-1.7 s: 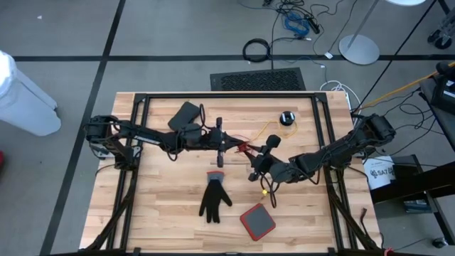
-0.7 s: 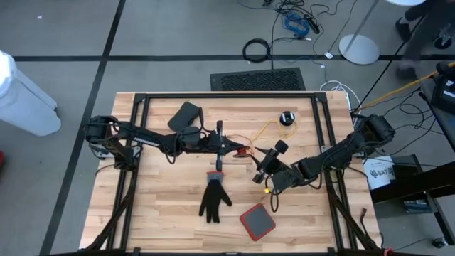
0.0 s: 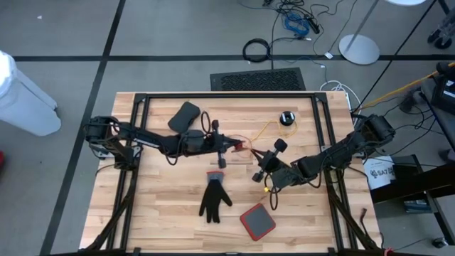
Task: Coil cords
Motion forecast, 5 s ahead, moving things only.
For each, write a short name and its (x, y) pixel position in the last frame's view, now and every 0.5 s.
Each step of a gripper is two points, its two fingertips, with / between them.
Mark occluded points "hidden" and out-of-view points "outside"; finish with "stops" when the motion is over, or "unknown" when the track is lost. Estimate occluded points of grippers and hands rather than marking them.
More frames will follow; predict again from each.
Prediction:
thin red cord: (242, 144) (241, 148) (240, 152) (243, 154) (248, 155) (246, 160) (244, 163) (241, 161) stops
robot's right gripper: (252, 150)/(252, 150) (243, 154)/(243, 154) (234, 161)/(234, 161) (256, 146)/(256, 146) (247, 163)/(247, 163) (244, 179)/(244, 178) (246, 183)/(248, 176) (248, 170)/(252, 163) (249, 152)/(253, 147) (244, 151)/(247, 146) (245, 147)/(246, 146)

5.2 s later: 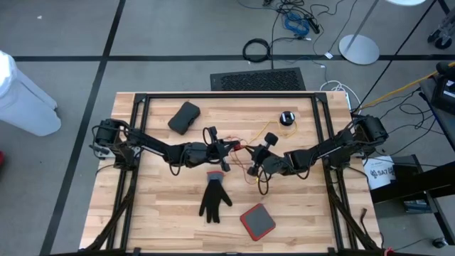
robot's right gripper: (246, 147)/(246, 146) (242, 153)/(242, 153) (235, 164)/(235, 164) (250, 145)/(250, 145) (255, 150)/(255, 150) (242, 171)/(242, 171) (243, 159)/(243, 159) (247, 161)/(249, 158) (245, 157)/(249, 151) (241, 157)/(244, 151) (239, 152)/(242, 147)

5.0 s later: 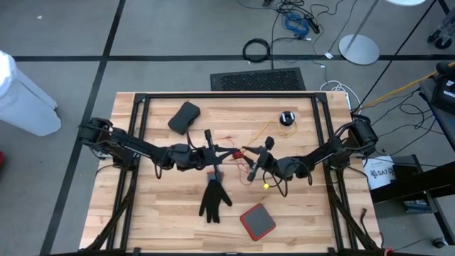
red wire spool: (237, 154) (235, 153) (236, 141) (229, 145) (225, 142) (224, 139) (226, 138) stops
thin red cord: (240, 164) (240, 159) (232, 159) (239, 149) (243, 155) (244, 162) (243, 164) (243, 165) (239, 163) stops
robot's left gripper: (237, 149)/(237, 149) (235, 146)/(235, 146) (234, 135)/(234, 135) (229, 144)/(229, 144) (224, 138)/(224, 138) (223, 124)/(223, 124) (222, 120)/(222, 120) (227, 129)/(227, 129) stops
robot's right gripper: (239, 152)/(242, 147) (244, 153)/(244, 153) (229, 163)/(229, 163) (247, 141)/(247, 141) (250, 157)/(250, 157) (241, 174)/(241, 174) (238, 174)/(238, 174) (246, 163)/(246, 163) (250, 171)/(252, 164) (242, 164)/(245, 155) (231, 159)/(233, 151)

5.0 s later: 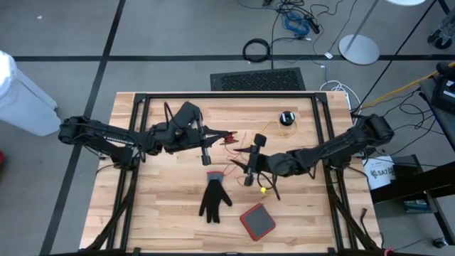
red wire spool: (229, 139) (229, 139) (229, 139) (226, 128) (224, 121) (226, 132) (221, 124) (224, 118) (227, 126) (227, 128) (228, 130)
robot's left gripper: (228, 132)/(228, 132) (228, 132)/(228, 132) (228, 133)/(228, 133) (224, 127)/(224, 127) (222, 112)/(222, 112) (228, 128)/(228, 128) (220, 119)/(220, 119) (222, 110)/(222, 110) (226, 119)/(226, 119) (226, 121)/(226, 121) (227, 124)/(227, 124)
robot's right gripper: (231, 159)/(233, 151) (230, 154)/(231, 150) (231, 149)/(231, 149) (237, 141)/(237, 141) (229, 159)/(229, 159) (243, 138)/(243, 138) (238, 156)/(238, 156) (235, 162)/(235, 162) (245, 149)/(245, 148) (245, 163)/(248, 156) (233, 155)/(236, 148)

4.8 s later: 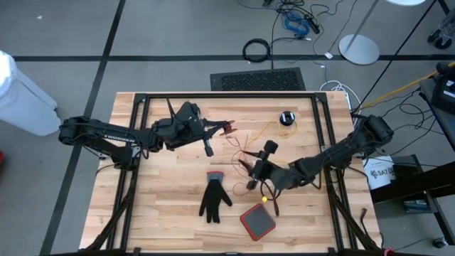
red wire spool: (227, 128) (229, 133) (230, 138) (230, 142) (229, 138) (225, 129) (229, 125) (230, 127) (225, 128) (228, 121) (230, 126)
thin red cord: (240, 165) (242, 169) (243, 172) (244, 174) (244, 173) (242, 170) stops
robot's left gripper: (227, 122)/(227, 122) (228, 127)/(228, 127) (229, 130)/(229, 130) (229, 134)/(229, 134) (229, 130)/(229, 130) (224, 121)/(224, 121) (229, 120)/(229, 120) (232, 122)/(232, 122) (223, 122)/(223, 122) (228, 112)/(228, 112) (231, 118)/(231, 118)
robot's right gripper: (239, 158)/(243, 151) (230, 148)/(232, 141) (228, 144)/(231, 137) (228, 141)/(230, 136) (233, 136)/(234, 136) (235, 143)/(235, 143) (229, 152)/(229, 152) (238, 140)/(238, 140) (235, 143)/(235, 143) (230, 155)/(230, 155) (244, 142)/(244, 142)

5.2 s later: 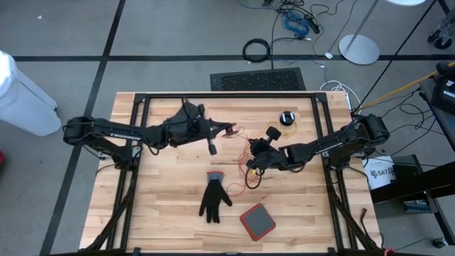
red wire spool: (230, 131) (226, 134) (226, 138) (227, 142) (227, 145) (225, 145) (221, 136) (222, 131) (221, 134) (220, 137) (220, 139)
robot's left gripper: (230, 124)/(230, 124) (226, 126)/(226, 126) (227, 131)/(227, 131) (228, 134)/(228, 134) (228, 137)/(228, 137) (227, 140)/(227, 140) (219, 127)/(219, 127) (229, 119)/(229, 119) (234, 121)/(234, 121) (228, 125)/(228, 125) (221, 138)/(221, 138)
robot's right gripper: (250, 140)/(250, 140) (238, 156)/(240, 149) (233, 154)/(236, 146) (231, 151)/(234, 144) (232, 148)/(233, 144) (231, 147)/(231, 147) (234, 147)/(234, 147) (230, 156)/(230, 156) (235, 146)/(235, 146) (243, 140)/(243, 140) (251, 140)/(251, 140)

